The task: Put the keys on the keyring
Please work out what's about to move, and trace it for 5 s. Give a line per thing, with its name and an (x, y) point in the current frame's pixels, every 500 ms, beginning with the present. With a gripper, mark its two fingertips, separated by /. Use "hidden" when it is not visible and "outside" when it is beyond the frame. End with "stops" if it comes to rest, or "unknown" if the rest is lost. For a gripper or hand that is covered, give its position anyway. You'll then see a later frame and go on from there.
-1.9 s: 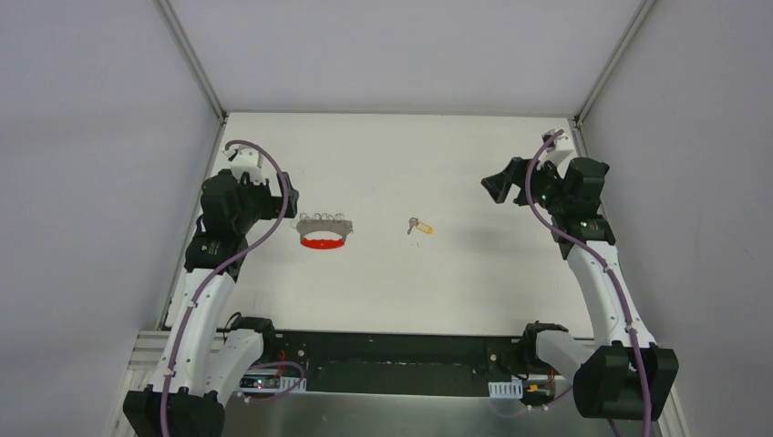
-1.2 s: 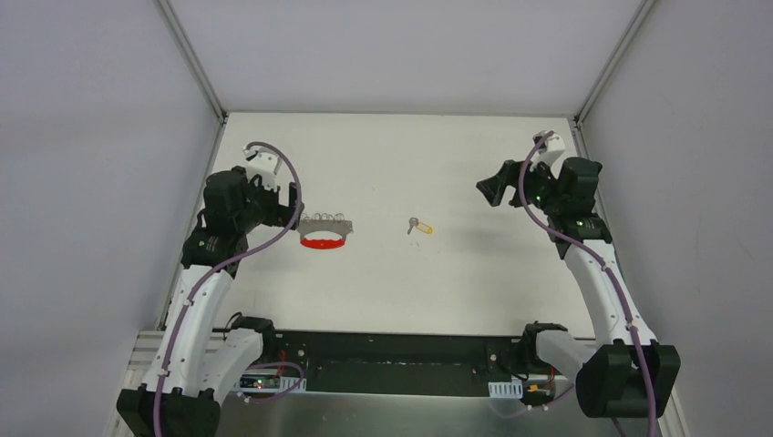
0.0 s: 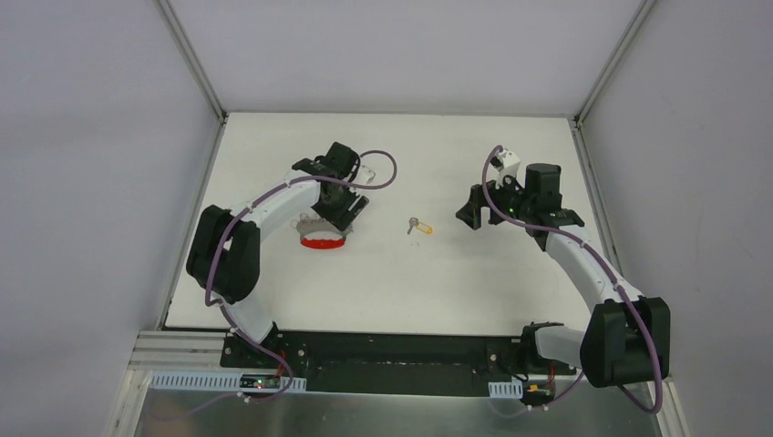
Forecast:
robot's left gripper: (325, 214)/(343, 229) (321, 207)/(335, 213) (333, 208)/(343, 211) (336, 214)/(343, 216) (339, 215)/(345, 217) (341, 216)/(352, 225) (352, 221)/(356, 235) (351, 220)/(352, 231) (355, 224)/(357, 236) (354, 221)/(354, 231) (355, 225)/(355, 226)

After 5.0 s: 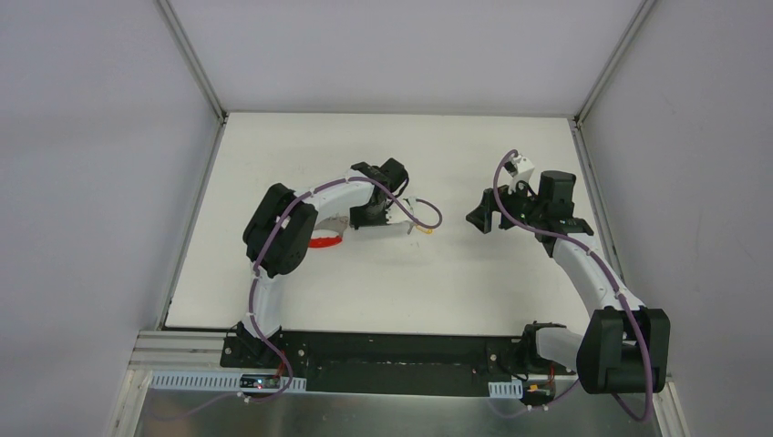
metal keyring holder with red handle: (325, 231) (330, 230) (365, 226) (378, 238) (373, 253) (372, 256) (372, 256) (372, 257) (372, 255) (371, 251) (401, 237)
robot's left gripper: (355, 225)/(355, 226) (361, 222)/(361, 223) (375, 202)/(375, 203) (394, 202)/(394, 203) (382, 208)/(384, 210) (391, 238)/(397, 248) (396, 250)/(402, 258) (400, 256)/(404, 261) (401, 259)/(402, 260) (399, 246)/(400, 247) (397, 219)/(398, 220)
robot's right gripper: (468, 216)/(492, 206) (467, 216)/(491, 206) (428, 205)/(442, 188) (401, 218)/(404, 209) (415, 222)/(419, 213) (460, 218)/(469, 209) (465, 218)/(474, 210) (466, 218)/(475, 209) (466, 217)/(476, 209) (466, 217)/(475, 209) (433, 214)/(438, 205)

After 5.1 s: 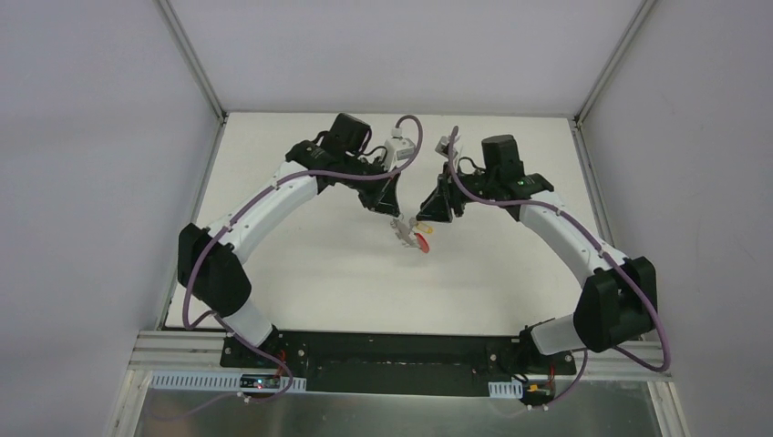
robot's left gripper: (401, 212)/(402, 213) (409, 207)/(409, 208) (413, 209)/(413, 210) (413, 209)/(413, 209) (409, 214)/(411, 218) (409, 219)/(411, 225) (411, 215)/(412, 221) (412, 217)/(413, 221) (413, 218)/(413, 219) (423, 201)/(424, 201) (426, 199)/(426, 199)
robot's right gripper: (417, 216)/(421, 208) (410, 218)/(410, 213) (410, 218)/(410, 217) (411, 216)/(411, 216) (412, 220)/(412, 220) (413, 222)/(413, 222) (413, 225)/(413, 225) (412, 225)/(412, 225) (414, 222)/(414, 220) (423, 209)/(425, 205) (427, 203)/(428, 201)

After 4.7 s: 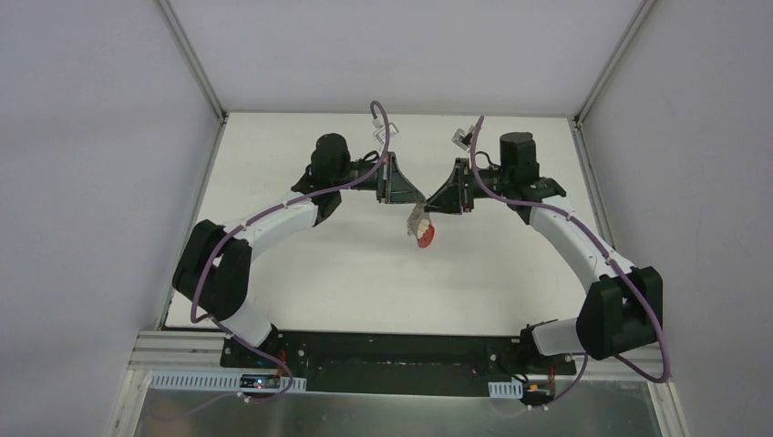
metal keyring holder with red handle: (420, 225) (419, 227) (427, 227) (424, 229) (419, 228) (417, 234) (420, 236) (418, 237) (417, 239) (412, 242) (406, 244)
robot's left gripper: (426, 197)/(426, 198) (426, 199)/(426, 200) (426, 199)/(426, 199) (425, 202)/(425, 202) (417, 212)/(418, 215) (418, 211)/(419, 216) (422, 211)/(422, 214) (424, 211)/(424, 213) (424, 212)/(424, 213) (418, 212)/(418, 213) (413, 220)/(413, 221)

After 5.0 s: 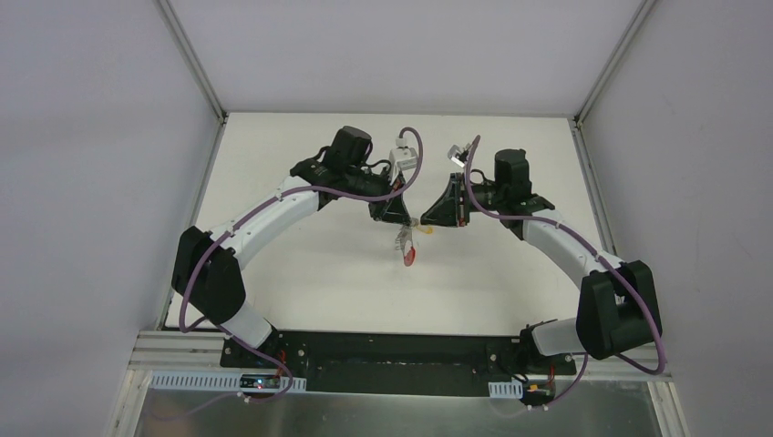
metal keyring holder with red handle: (406, 244) (409, 246) (411, 246) (413, 242) (415, 241) (416, 240) (405, 242) (385, 246) (383, 252) stops
robot's left gripper: (413, 220)/(413, 221) (416, 221)/(416, 222) (416, 222)/(417, 222) (418, 213)/(419, 216) (418, 213)/(419, 216) (420, 213)/(420, 214) (419, 214)/(419, 214) (394, 225)/(394, 226) (383, 227)/(383, 228) (382, 225)/(382, 227) (390, 234)/(390, 235)
robot's right gripper: (421, 220)/(421, 219) (416, 225)/(416, 222) (415, 225)/(415, 225) (416, 219)/(416, 219) (418, 215)/(418, 215) (419, 215)/(419, 215) (419, 215)/(419, 214) (435, 207)/(438, 201) (436, 212)/(441, 205) stops

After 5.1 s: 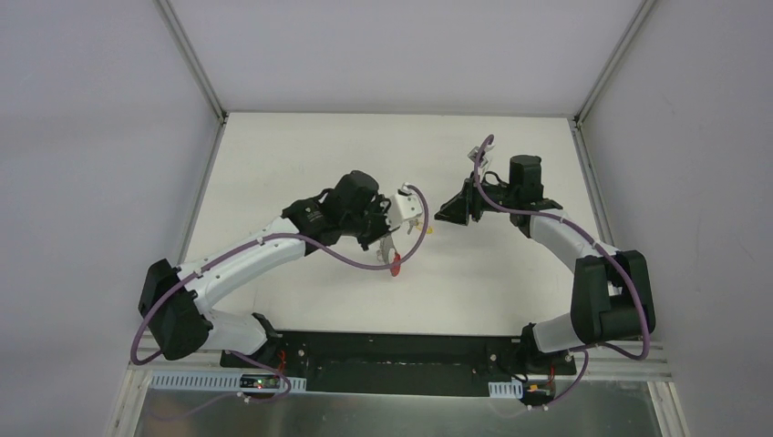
metal keyring holder with red handle: (389, 254) (373, 241) (371, 240) (373, 244) (367, 241) (368, 242) (373, 244) (372, 243) (372, 239) (379, 224) (382, 229)
key with yellow tag: (419, 226) (419, 226) (419, 226) (419, 226) (419, 226) (419, 226) (418, 226) (418, 225) (415, 222) (409, 218) (405, 210)
robot's left gripper: (388, 232)/(388, 233) (373, 212)/(374, 213) (369, 217)/(369, 218) (369, 219)/(369, 220) (369, 219)/(370, 220) (369, 219)/(370, 220) (369, 219)/(370, 221) (369, 220)/(370, 221) (370, 220)/(370, 221) (378, 203)/(379, 204) (385, 204)/(386, 205)
robot's right gripper: (435, 215)/(440, 209) (424, 217)/(430, 211) (411, 217)/(419, 213) (412, 222)/(420, 218) (414, 221)/(417, 219) (416, 219)/(417, 218) (417, 220)/(418, 219) (417, 219)/(417, 219) (412, 210)/(412, 210) (411, 208)/(411, 208) (405, 200)/(405, 200)

